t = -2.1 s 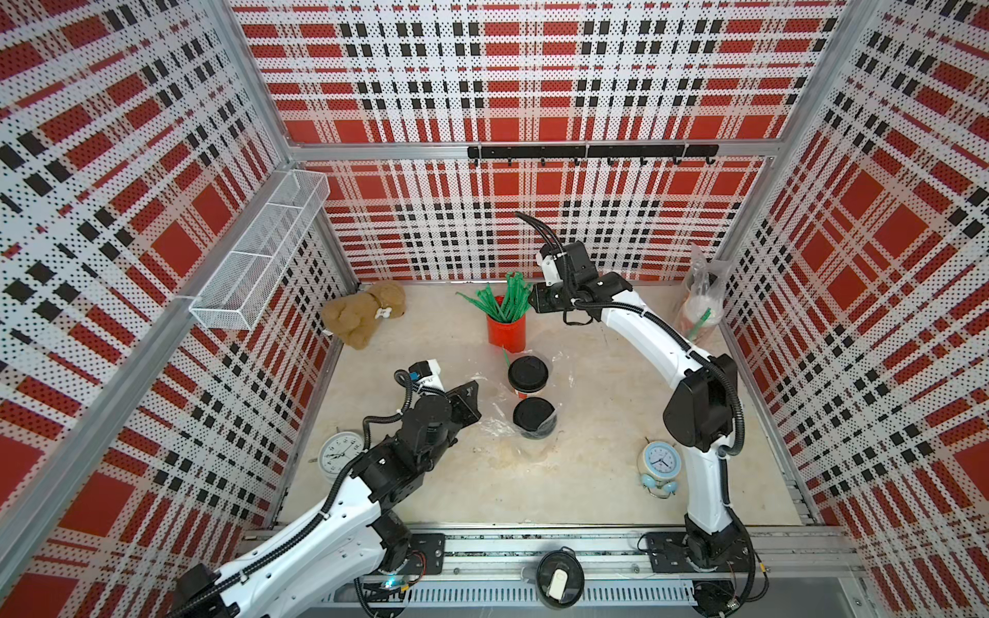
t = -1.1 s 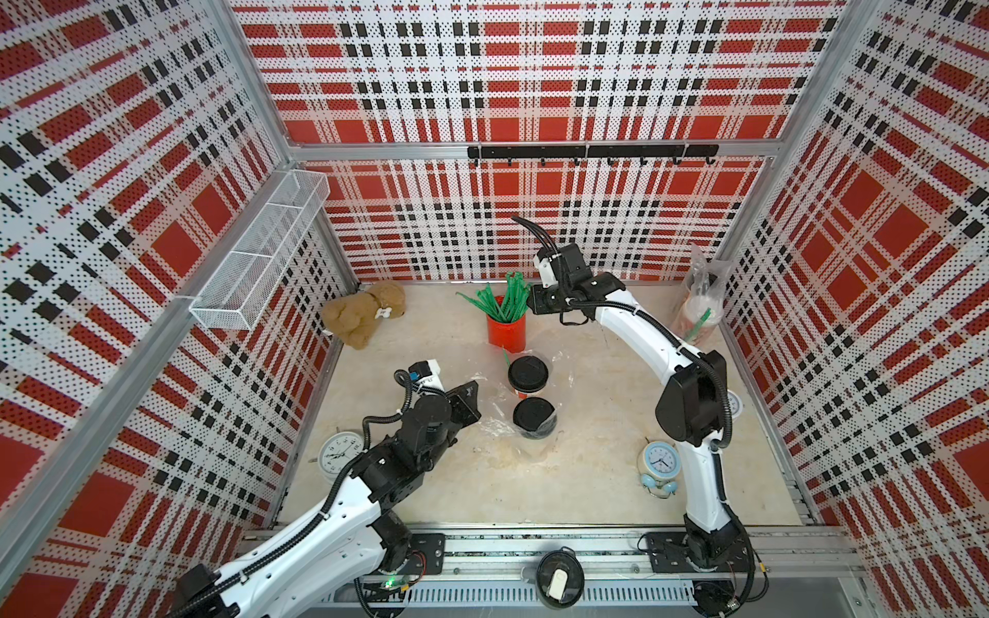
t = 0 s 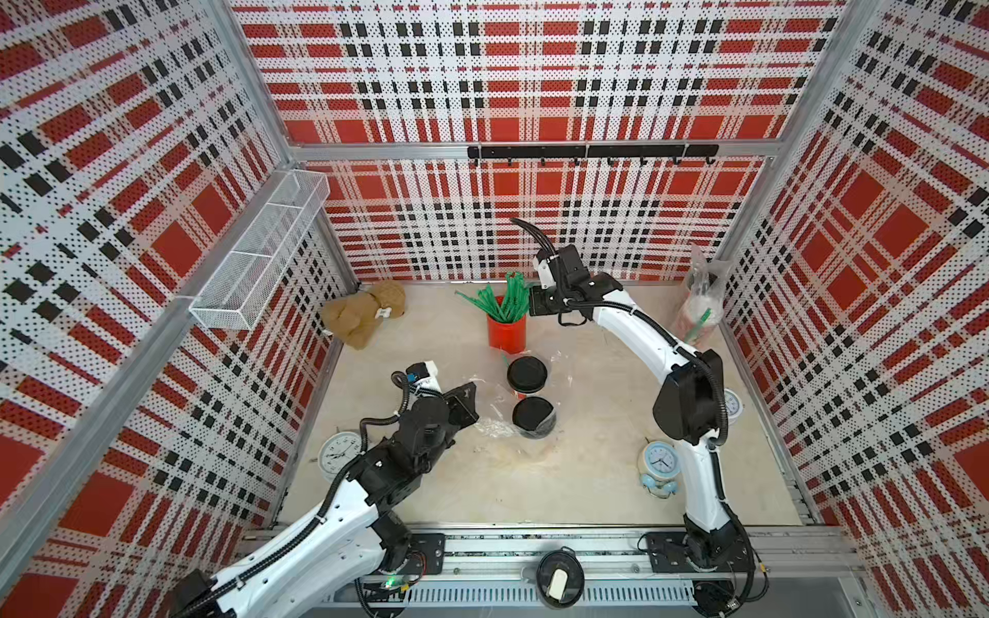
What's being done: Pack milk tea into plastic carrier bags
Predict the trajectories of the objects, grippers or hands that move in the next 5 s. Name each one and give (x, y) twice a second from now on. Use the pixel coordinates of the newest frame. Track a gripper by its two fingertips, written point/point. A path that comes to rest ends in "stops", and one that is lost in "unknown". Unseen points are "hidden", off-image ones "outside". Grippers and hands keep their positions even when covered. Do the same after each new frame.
green wrapped straw: (516, 304) (524, 300) (553, 300) (554, 331) (548, 382) (546, 404) (542, 404) (540, 403) (539, 406) (538, 413) (538, 414)
green wrapped straw: (484, 309) (476, 297) (474, 332) (473, 346) stops
robot's left gripper: (472, 386)/(472, 385) (472, 386)/(473, 386) (473, 385)/(474, 384) (478, 383)/(478, 383) (485, 379)/(485, 379) (489, 377)/(490, 377) stops
robot's right gripper: (530, 303)/(531, 303) (541, 281)/(542, 281) (569, 281)/(570, 280) (591, 307)/(592, 306) (571, 367)/(572, 366) (563, 386)/(564, 385) (556, 384)/(557, 383) (552, 388)/(553, 387) (550, 396)/(550, 395) stops

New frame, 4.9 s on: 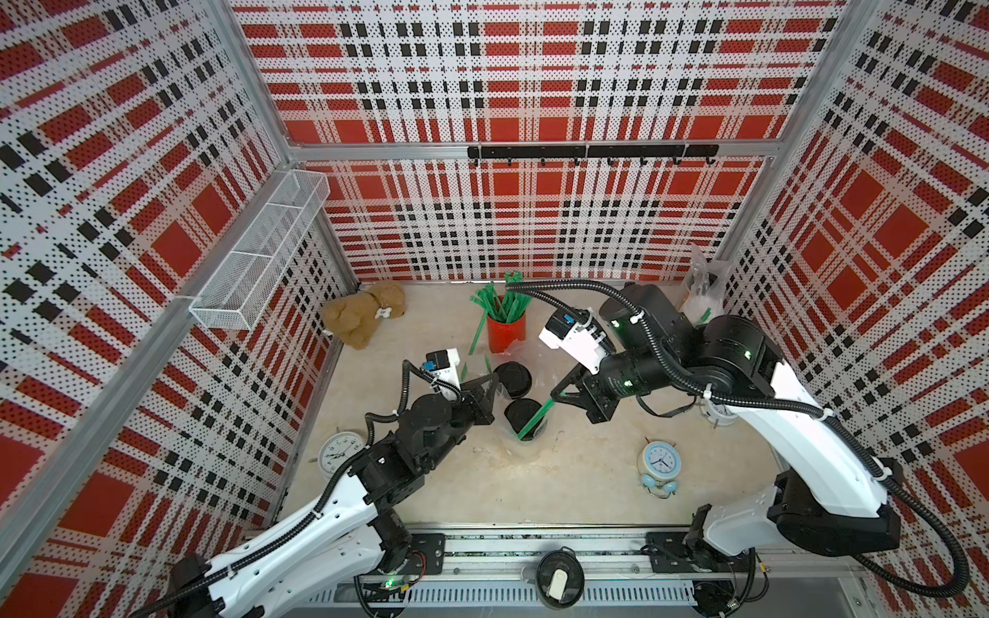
green wrapped straw: (539, 414) (535, 416) (529, 419) (522, 423) (521, 417) (515, 397) stops
robot's left gripper: (496, 376)/(496, 376) (496, 377)/(497, 376) (497, 376)/(497, 376) (498, 377)/(499, 377) (496, 377)/(503, 376) (473, 371)/(507, 370) (382, 371)/(428, 359) (362, 395)/(403, 378) (372, 383)/(411, 372) (390, 362)/(428, 356) (391, 358)/(429, 353)
robot's right gripper: (552, 398)/(553, 397) (540, 404)/(540, 403) (528, 413)/(529, 412) (522, 430)/(523, 428) (511, 438)/(525, 415) (531, 397)/(559, 366) (627, 361)/(667, 358) (643, 379)/(682, 379) (643, 370)/(681, 370) (641, 354)/(678, 353) (640, 358)/(677, 357)

